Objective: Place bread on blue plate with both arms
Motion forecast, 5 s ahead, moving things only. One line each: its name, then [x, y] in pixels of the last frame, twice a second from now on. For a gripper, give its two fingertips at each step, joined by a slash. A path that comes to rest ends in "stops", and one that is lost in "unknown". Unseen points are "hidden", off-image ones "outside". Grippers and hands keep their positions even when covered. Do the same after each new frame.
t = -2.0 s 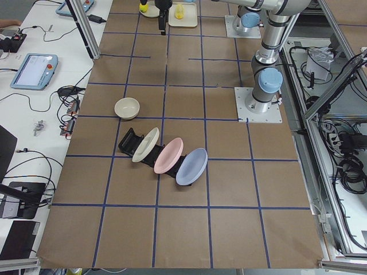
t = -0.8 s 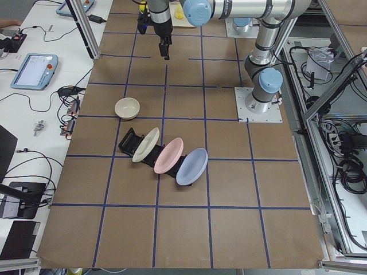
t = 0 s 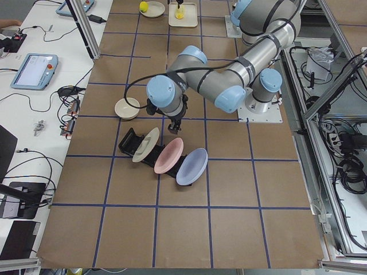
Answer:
robot's left gripper: [179, 134]/[185, 114] [175, 185]/[182, 165] [179, 197]/[184, 177] [179, 195]/[182, 176] [179, 193]/[181, 176] [181, 192]/[183, 178] [183, 190]/[185, 178] [184, 190]/[186, 179] [186, 188]/[186, 180] [186, 185]/[187, 181] [187, 183]/[188, 180]
robot's right gripper: [179, 10]/[169, 6] [182, 14]/[173, 11] [183, 15]/[174, 12] [180, 14]/[177, 13] [177, 9]/[176, 9] outside outside outside outside outside outside

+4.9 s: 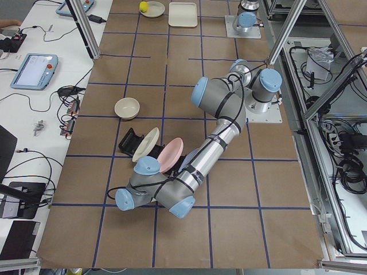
blue plate: [192, 167] [194, 162] [196, 157] [198, 148] [200, 136] [198, 121] [189, 103] [183, 89] [179, 75] [175, 67] [171, 61]
robot's left gripper: [187, 184]/[188, 180] [187, 182]/[187, 181] [189, 179]/[189, 178] [196, 171]/[196, 170] [199, 160]/[200, 159] [191, 148]/[191, 146] [182, 131]/[182, 130] [175, 115]/[175, 114] [170, 98]/[171, 97] [167, 87]/[167, 86] [161, 76]/[161, 75]

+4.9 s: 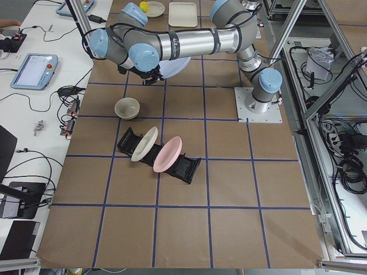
blue plate: [172, 64] [165, 51] [161, 45] [162, 49] [162, 53] [162, 55] stops
yellow bread: hidden hidden hidden hidden hidden hidden [167, 1] [166, 14] [164, 32] [163, 46] [161, 50]
robot's left gripper: [163, 80]/[164, 79] [155, 62]/[156, 61] [155, 54]/[155, 53] [153, 57]/[153, 56] [157, 60]/[157, 59] [162, 66]/[162, 64] [160, 70]/[160, 59] [157, 70]/[156, 58] [157, 72]/[157, 61] [156, 66]/[157, 54] [155, 54]/[156, 43]
robot's right gripper: outside outside outside outside outside outside outside [162, 14]/[161, 14] [157, 42]/[156, 41] [162, 50]/[161, 49] [162, 52]/[159, 50]

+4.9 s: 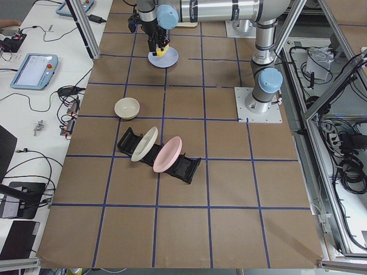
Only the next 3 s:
robot's left gripper: [155, 56]/[156, 45] [155, 51]/[156, 40] [154, 47]/[155, 36] [154, 44]/[155, 32] stops
robot's right gripper: [162, 51]/[160, 51] [163, 52]/[155, 47] [160, 35]/[150, 30] [166, 5]/outside outside outside outside

